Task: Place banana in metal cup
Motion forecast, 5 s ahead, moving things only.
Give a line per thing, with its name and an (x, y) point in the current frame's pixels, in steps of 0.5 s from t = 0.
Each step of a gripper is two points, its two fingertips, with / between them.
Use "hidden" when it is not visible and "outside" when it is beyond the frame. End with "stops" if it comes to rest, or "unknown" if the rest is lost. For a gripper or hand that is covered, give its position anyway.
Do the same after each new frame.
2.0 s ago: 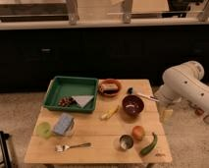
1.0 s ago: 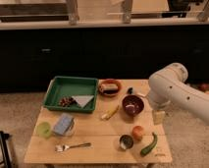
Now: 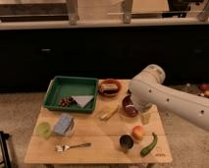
robot's right gripper: (145, 123)/(132, 101) (141, 123)/(127, 102) (138, 122)/(123, 102) (133, 121)/(117, 102) (130, 120)/(113, 102) (130, 119)/(113, 102) (128, 119)/(111, 102) (128, 119)/(111, 102) (127, 119)/(110, 103) stops

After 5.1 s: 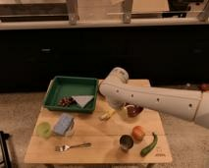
small yellow banana: (110, 113) (110, 113) (110, 113) (110, 113) (110, 113) (110, 113) (110, 113) (112, 114) (114, 114) (115, 114) (117, 114)
robot's right gripper: (125, 119)/(109, 103) (124, 120)/(109, 104) (122, 120)/(107, 104) (118, 121)/(103, 105) (115, 122)/(102, 105) (114, 122)/(101, 106) (113, 123)/(102, 107) (114, 123)/(103, 107) (113, 122)/(105, 111) (111, 118)/(109, 115) (113, 114)/(112, 113)

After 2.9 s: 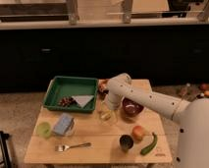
small yellow banana: (110, 113) (112, 114) (113, 114) (115, 114) (117, 114) (119, 114) (120, 114) (122, 115) (124, 115) (126, 115) (128, 115)
robot's right gripper: (113, 123)/(102, 107) (114, 123)/(103, 107) (114, 123)/(104, 109) (111, 118)/(108, 114) (113, 114)/(112, 113) (116, 112)/(115, 111) (119, 112)/(118, 110) (121, 112)/(120, 111) (124, 114)/(123, 112) (125, 115)/(124, 113) (126, 117)/(125, 115)

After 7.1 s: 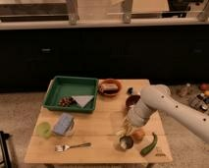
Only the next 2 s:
small yellow banana: (126, 131) (126, 132) (126, 134) (126, 138) (127, 140)
robot's right gripper: (126, 132)/(125, 131) (126, 135)/(124, 131) (126, 135)/(125, 134) (128, 138)/(127, 137) (128, 140)/(127, 139)

